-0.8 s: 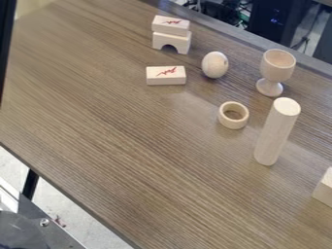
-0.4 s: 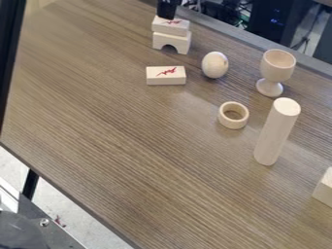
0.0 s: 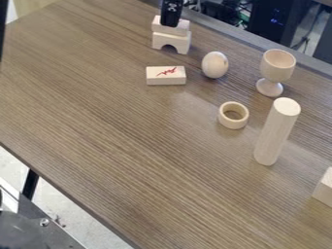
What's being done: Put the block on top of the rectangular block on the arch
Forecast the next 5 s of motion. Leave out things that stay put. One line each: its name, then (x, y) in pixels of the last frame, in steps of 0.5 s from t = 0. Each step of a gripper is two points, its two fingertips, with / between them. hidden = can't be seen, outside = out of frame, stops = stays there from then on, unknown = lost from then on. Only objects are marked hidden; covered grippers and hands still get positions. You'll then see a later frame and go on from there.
wooden block with red logo: (166, 75) (166, 75) (166, 75) (166, 75) (166, 75) (166, 74) (169, 66) (179, 35) (187, 8) (180, 7) (174, 10)
black robot gripper: (169, 25)/(174, 9) (178, 38)/(181, 21) (183, 51)/(185, 33) (183, 62)/(185, 43) (183, 72)/(184, 54) (179, 81)/(180, 63) (175, 74)/(176, 60) (182, 44)/(183, 33) (187, 17)/(189, 7) (179, 16)/(182, 5) (174, 17)/(177, 7)

